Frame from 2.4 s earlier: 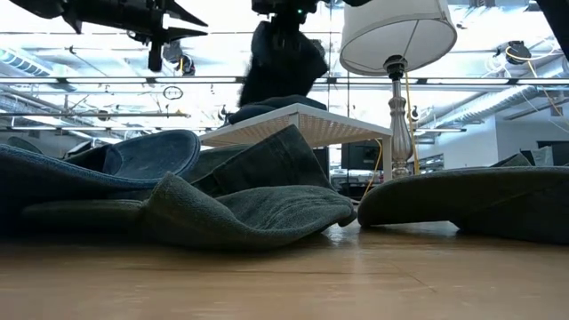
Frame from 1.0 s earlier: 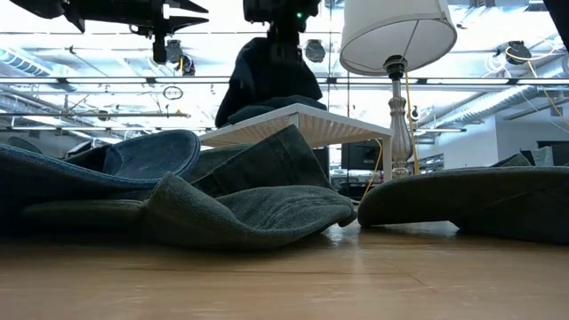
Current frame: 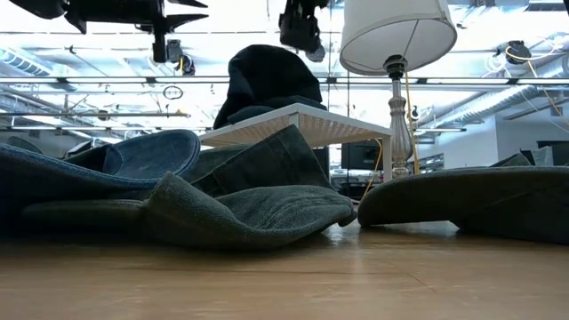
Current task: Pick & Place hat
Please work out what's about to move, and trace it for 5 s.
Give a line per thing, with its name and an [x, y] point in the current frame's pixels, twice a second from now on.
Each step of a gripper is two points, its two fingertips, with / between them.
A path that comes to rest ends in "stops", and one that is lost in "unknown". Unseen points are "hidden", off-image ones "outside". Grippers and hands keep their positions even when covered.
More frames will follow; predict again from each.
robot's left gripper: [209, 16]/[209, 8] outside outside outside outside outside outside [211, 28]/outside [57, 99]/outside outside outside/[75, 67]
robot's right gripper: [286, 38]/[290, 14] outside outside outside outside outside outside outside outside outside outside

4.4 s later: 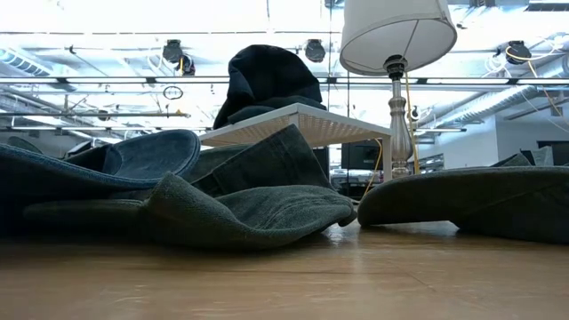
blue denim cap: [89, 173] [89, 173] [89, 174] [89, 178] [89, 178] [126, 164] [178, 93] hidden hidden hidden hidden
olive green cap: hidden hidden hidden hidden hidden [89, 180] [94, 180] [100, 184] stops
olive green cap: [244, 213] [244, 213] [244, 213] [241, 215] [230, 210] [236, 209] [244, 209] stops
dark green cap: [212, 181] [212, 181] [212, 181] [213, 181] [219, 183] [234, 185] [247, 184] stops
robot's left gripper: outside outside/[49, 18] [19, 254]/[100, 173] [38, 253]/[99, 193] [51, 182]/[96, 147] [97, 179]/[124, 158] [124, 80]/[127, 77] outside outside outside outside

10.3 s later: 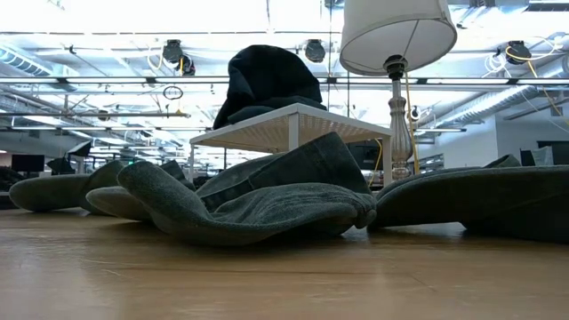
blue denim cap: hidden [252, 5] [254, 22] [255, 39] [263, 52] [272, 57] [272, 61] [271, 66] stops
robot's left gripper: outside outside outside [248, 1]/[249, 1] [265, 17]/[266, 17] [273, 26]/[273, 26] [272, 46]/[272, 46] [278, 62]/[282, 65] [277, 24]/[292, 31] outside [160, 4]/outside

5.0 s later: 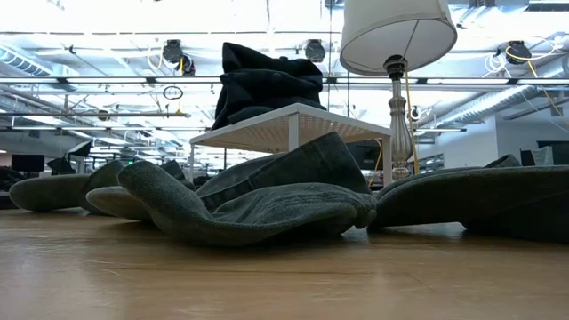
olive green cap: [102, 188] [102, 188] [102, 188] [102, 188] [64, 187] hidden hidden hidden hidden hidden hidden
robot's left gripper: [160, 4]/outside [103, 63]/[75, 64] [69, 156]/[39, 174] [78, 195]/[58, 213] [53, 204]/[52, 205] [67, 111]/[66, 111] outside outside outside outside outside

